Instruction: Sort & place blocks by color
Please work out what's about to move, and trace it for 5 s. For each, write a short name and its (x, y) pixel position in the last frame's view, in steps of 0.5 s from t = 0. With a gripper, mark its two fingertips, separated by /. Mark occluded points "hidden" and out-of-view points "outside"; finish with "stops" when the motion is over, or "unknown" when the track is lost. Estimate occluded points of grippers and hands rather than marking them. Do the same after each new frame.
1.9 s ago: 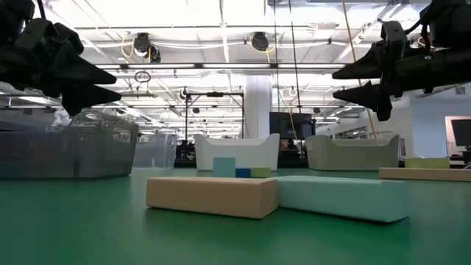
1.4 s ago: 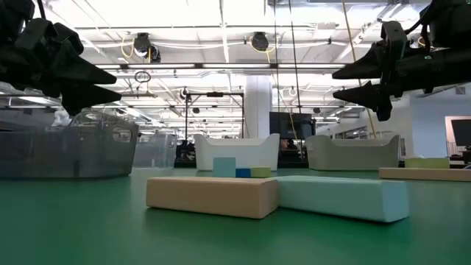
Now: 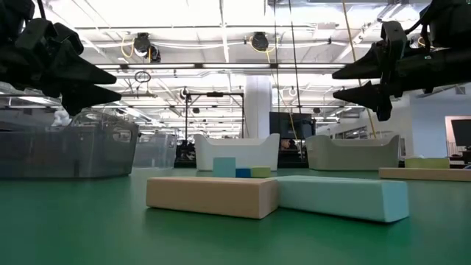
robot's right gripper: (336, 87)/(338, 103) (336, 87)/(338, 103) (336, 87)/(338, 103) (336, 87)/(338, 103) (335, 64)/(335, 83) (334, 34)/(334, 52) (315, 21)/(320, 35) (319, 25)/(329, 39) (333, 58)/(348, 65) (399, 135)/(426, 136) (406, 163)/(437, 164)

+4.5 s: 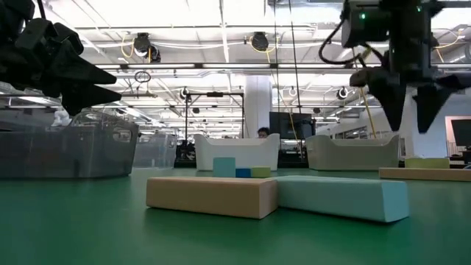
lime green block: (427, 165) (427, 165) (417, 165) (400, 160) (377, 145) (311, 43) (297, 50) (324, 98) (342, 123) hidden hidden
robot's right gripper: (399, 132)/(425, 133) (413, 163)/(445, 164) (390, 162)/(419, 166) (393, 174)/(414, 175) (346, 142)/(356, 147) (286, 19)/(287, 29) (292, 43)/(295, 50) (316, 104)/(322, 107) (330, 119)/(336, 120) (339, 128)/(348, 129) (324, 121)/(338, 129)

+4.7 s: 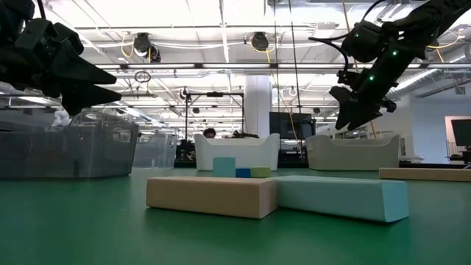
blue triangular block: hidden hidden hidden hidden hidden hidden hidden hidden hidden (12, 132) (85, 95)
robot's left gripper: (121, 97)/(115, 82) (127, 67)/(122, 45) (121, 20)/outside outside outside outside outside outside outside outside (125, 81)/(125, 81)
robot's right gripper: (338, 128)/(349, 129) (310, 106)/(323, 119) (287, 53)/(292, 73) (283, 34)/(286, 58) outside/(283, 15) outside/(285, 8) outside/(288, 25) outside/(289, 25) outside/(289, 25) outside/(290, 30) outside/(290, 33)

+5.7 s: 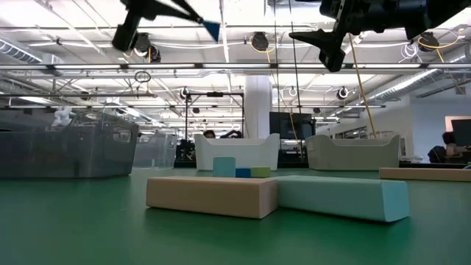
blue triangular block: (212, 29) (171, 62) (130, 95) (124, 121) (125, 128) (131, 163) stops
long tan wooden block: (428, 174) (428, 174) (428, 174) (428, 174) (428, 174) (428, 174) (428, 174) (428, 174) (412, 161) (328, 93) (265, 42)
robot's left gripper: (201, 19)/(201, 19) (153, 48)/(153, 48) (122, 90)/(122, 90) (128, 122)/(128, 122) (128, 128)/(130, 129) (130, 129)/(140, 128) (151, 102)/(162, 97) (147, 75)/(156, 68) (148, 71)/(157, 63) (165, 53)/(171, 44) (201, 21)/(206, 14)
robot's right gripper: (294, 2)/(290, 35) (283, 30)/(288, 54) (285, 42)/(293, 61) (302, 83)/(315, 90) (369, 127)/(385, 129) (402, 128)/(413, 134) (411, 142)/(409, 146) (414, 176)/(410, 172) (407, 184)/(406, 182) (323, 116)/(328, 121) (267, 21)/(270, 29)

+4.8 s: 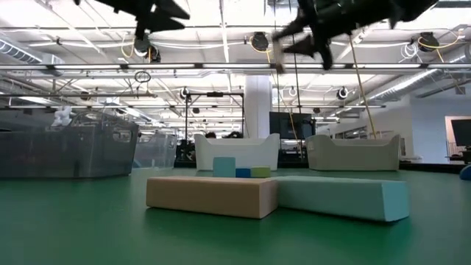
long tan wooden block: (278, 52) (245, 27) (233, 19) (225, 13) (218, 11) (214, 20) (169, 58) (109, 94) (65, 124) (54, 164) (54, 166)
blue rounded block: (470, 172) (470, 172) (470, 172) (470, 172) (470, 172) (470, 172) (470, 172) (470, 172) (470, 172) (470, 172) (457, 166)
robot's left gripper: (187, 25)/(192, 17) (220, 15)/(226, 10) (215, 17)/(223, 13) (218, 17)/(225, 13) (218, 21)/(223, 19) (219, 32)/(222, 32) (177, 72)/(178, 70) (70, 107)/(70, 106) (53, 134)/(53, 134) (47, 145)/(47, 143) (96, 95)/(92, 84)
robot's right gripper: (272, 39)/(276, 47) (246, 15)/(249, 23) (232, 8)/(236, 15) outside/(229, 5) outside (221, 16)/(229, 32) (283, 57)/(293, 70) (355, 100)/(372, 110) (425, 145)/(443, 145) (464, 140)/outside outside

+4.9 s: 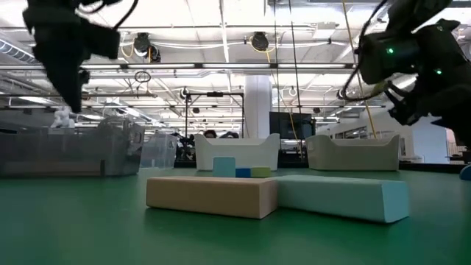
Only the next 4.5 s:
blue rounded block: (470, 172) (408, 139) (345, 106) (288, 72) (252, 34) (222, 4) (223, 3) (225, 4) (227, 4) (203, 33)
robot's left gripper: (82, 110)/(79, 101) (127, 68)/(123, 54) (154, 55)/(151, 45) (187, 25)/(182, 24) (208, 16)/(209, 13) (216, 18)/(222, 18) (221, 7)/(229, 6) (227, 10)/(231, 9) (228, 9)/(232, 8) (203, 40)/(207, 41)
robot's right gripper: outside outside (448, 166)/(454, 168) (281, 53)/(283, 67) (245, 26)/(247, 38) outside/(220, 10) outside/(220, 9) outside/(220, 11) outside/(222, 27) (235, 30)/(240, 59)

